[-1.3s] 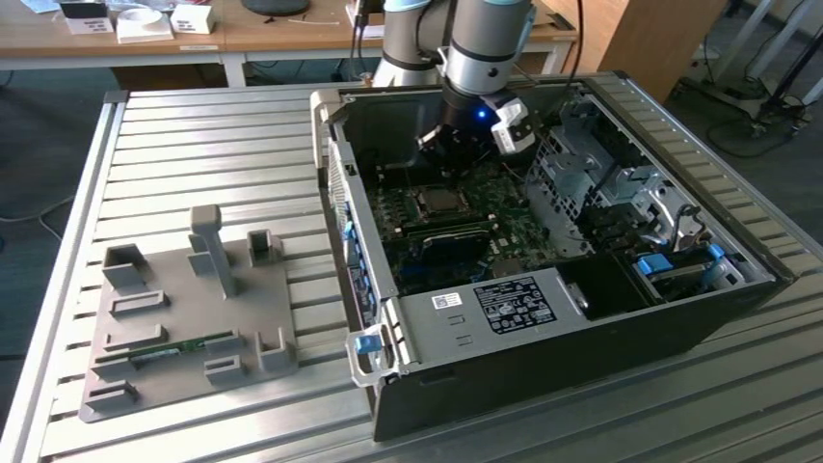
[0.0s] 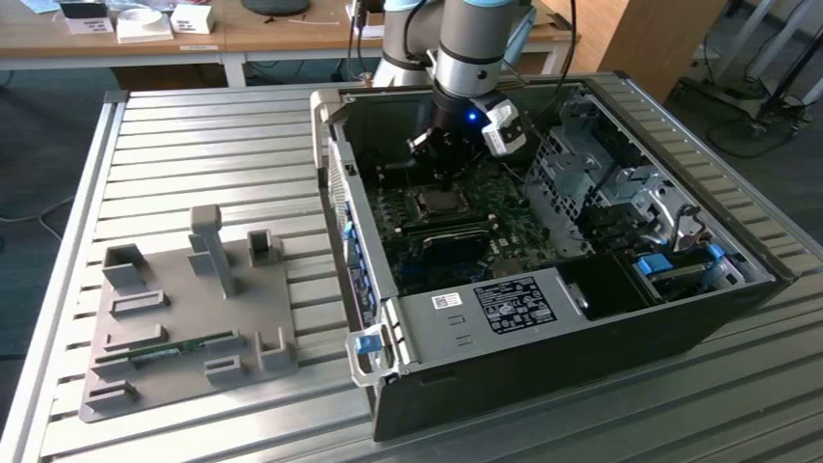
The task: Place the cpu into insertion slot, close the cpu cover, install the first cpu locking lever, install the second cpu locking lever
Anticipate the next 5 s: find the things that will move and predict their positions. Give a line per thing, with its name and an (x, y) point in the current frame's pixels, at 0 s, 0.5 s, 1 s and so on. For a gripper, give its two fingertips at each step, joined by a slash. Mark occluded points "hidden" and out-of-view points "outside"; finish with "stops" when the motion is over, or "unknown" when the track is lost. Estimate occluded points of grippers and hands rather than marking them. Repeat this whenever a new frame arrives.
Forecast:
gripper: (446, 186)/(446, 186) (447, 187)/(446, 187) (447, 188)/(446, 188) (446, 188)/(446, 188) (446, 188)/(446, 188) (446, 188)/(446, 188) (446, 188)/(446, 188) (444, 189)/(444, 189) (438, 190)/(437, 190) (430, 191)/(430, 191) (428, 192)/(428, 192)

